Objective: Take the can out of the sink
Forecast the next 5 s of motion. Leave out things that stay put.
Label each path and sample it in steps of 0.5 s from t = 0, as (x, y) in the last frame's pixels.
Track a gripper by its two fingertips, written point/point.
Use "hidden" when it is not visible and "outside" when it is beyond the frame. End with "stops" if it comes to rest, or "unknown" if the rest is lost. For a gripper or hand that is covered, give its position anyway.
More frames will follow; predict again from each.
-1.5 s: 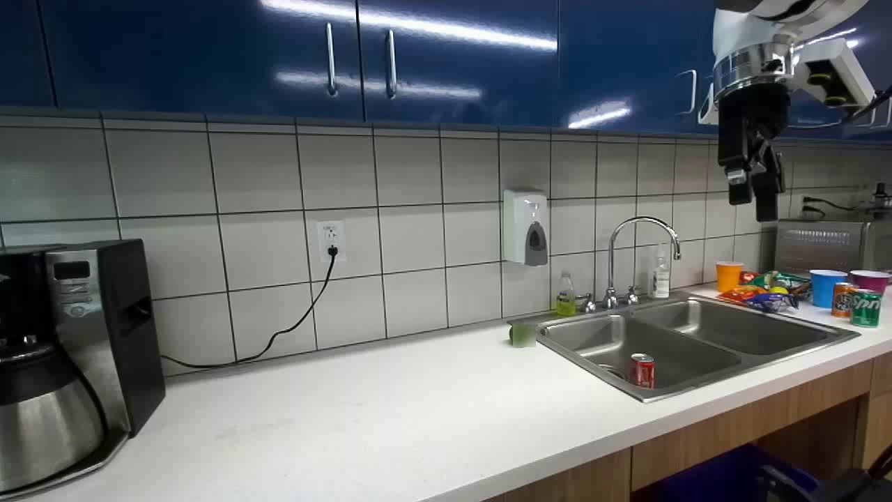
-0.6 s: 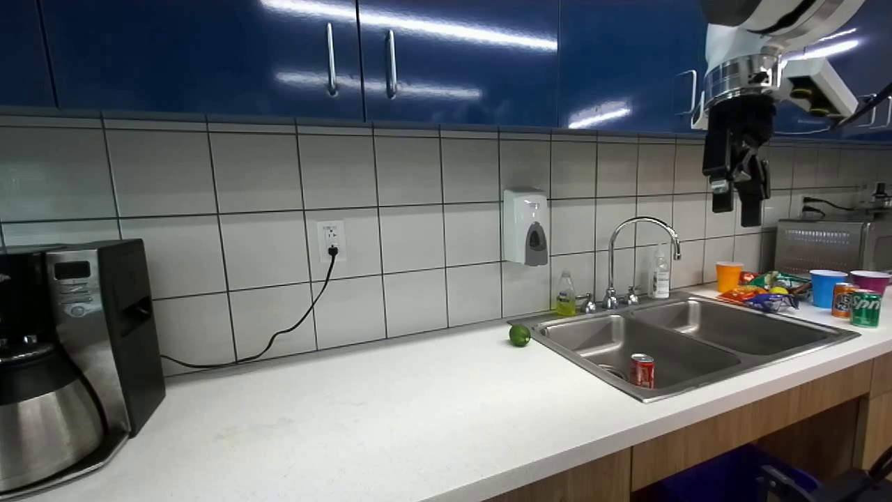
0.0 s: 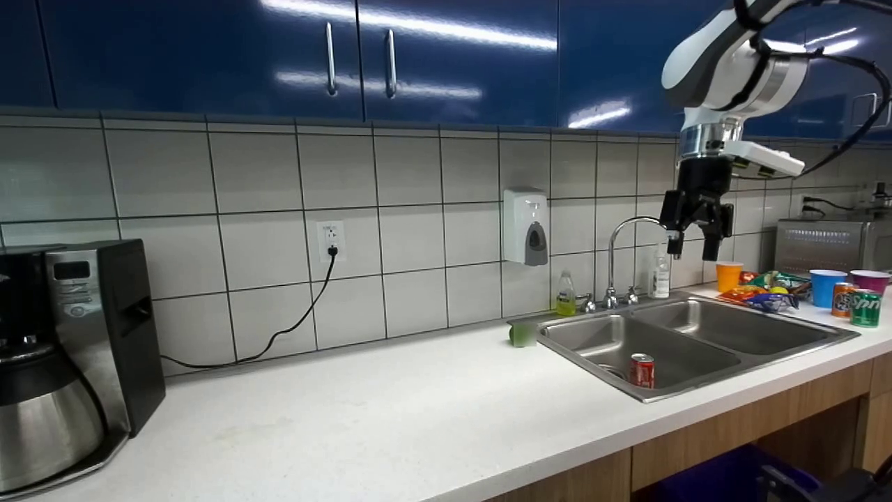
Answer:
gripper: (708, 259)/(678, 254) (701, 288)/(667, 285) (697, 315)/(664, 312) (681, 331)/(651, 331) (669, 341)/(641, 343) (670, 351)/(643, 355) (667, 365)/(639, 368) (661, 369)/(634, 373) (655, 369)/(629, 373) (649, 370)/(631, 373) (639, 358)/(621, 360)

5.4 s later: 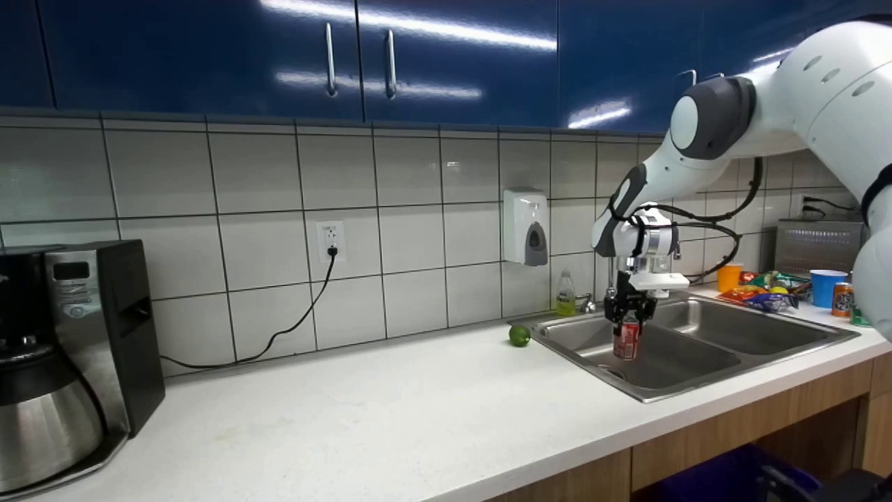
red soda can: (626, 339) (635, 322) (638, 328) (638, 339) (629, 355) (615, 364) (604, 367) (599, 372) stops
gripper: (637, 333)/(619, 335) (646, 316)/(626, 317) (654, 317)/(635, 318) (648, 330)/(629, 333) (639, 345)/(621, 349) (623, 355)/(607, 360) (610, 355)/(594, 361) (607, 362)/(591, 369) (607, 359)/(588, 369) (609, 351)/(586, 362) (612, 337)/(590, 347)

